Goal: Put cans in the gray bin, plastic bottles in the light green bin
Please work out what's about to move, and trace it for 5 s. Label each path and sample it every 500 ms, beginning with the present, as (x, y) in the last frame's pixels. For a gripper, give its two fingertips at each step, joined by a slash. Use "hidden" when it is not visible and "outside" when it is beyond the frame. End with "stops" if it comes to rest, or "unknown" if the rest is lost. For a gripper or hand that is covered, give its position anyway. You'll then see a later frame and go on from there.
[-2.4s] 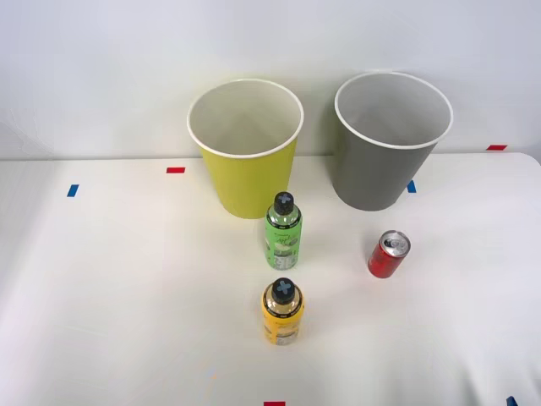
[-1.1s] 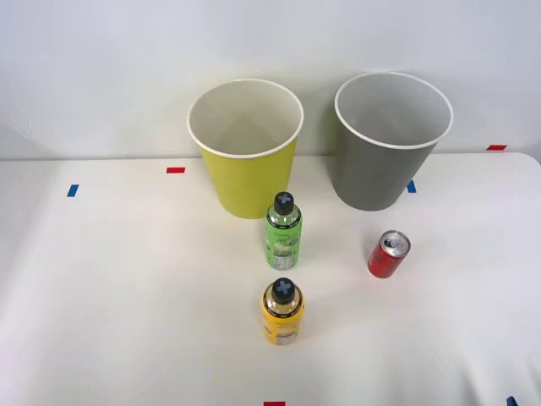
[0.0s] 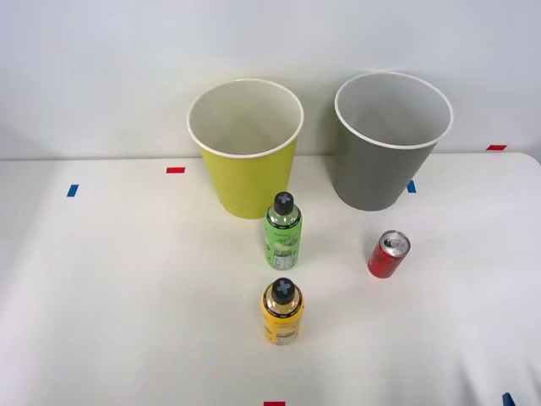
red soda can: (389, 255) (389, 255) (389, 255) (389, 255) (389, 255) (389, 255) (392, 255) (402, 251) (418, 239) (434, 228) (439, 165)
robot's right gripper: (509, 400)/outside (489, 374)/outside (450, 345)/(501, 342) (409, 287)/(456, 284) (388, 264)/(434, 262) (377, 248)/(423, 244) (379, 242)/(412, 239) (395, 239)/(396, 239) (404, 233)/(405, 233) (429, 213)/(430, 213) (440, 143)/(441, 143)

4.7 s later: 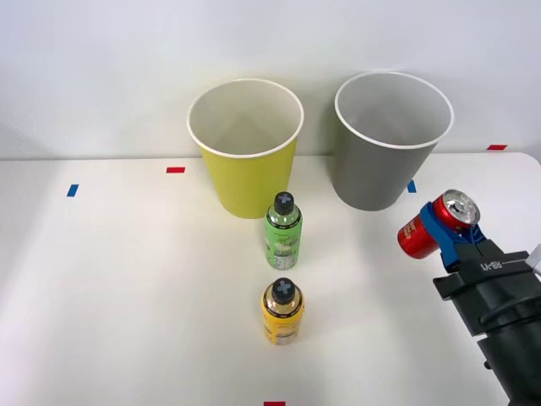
red soda can: (439, 224) (437, 142) (429, 88) (422, 65) hidden hidden hidden hidden hidden hidden hidden
robot's right gripper: (437, 203)/(438, 203) (437, 114)/(438, 114) (432, 62)/(432, 63) (420, 43)/(421, 43) (404, 47)/(413, 48) (378, 45)/(429, 52) (396, 74)/(452, 74) (470, 147)/(534, 150) (509, 214)/outside (505, 262)/outside (466, 295)/(532, 300)

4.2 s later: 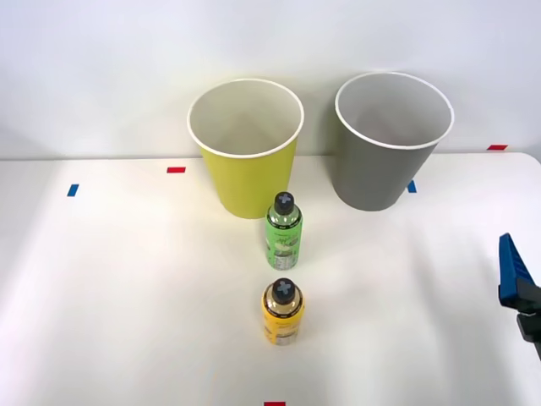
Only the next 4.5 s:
robot's right gripper: (510, 240)/outside (493, 276)/outside (454, 305)/(521, 304) (444, 326)/(505, 323) (441, 352)/(499, 351) (448, 370)/(505, 368) (438, 379)/(495, 376) stops

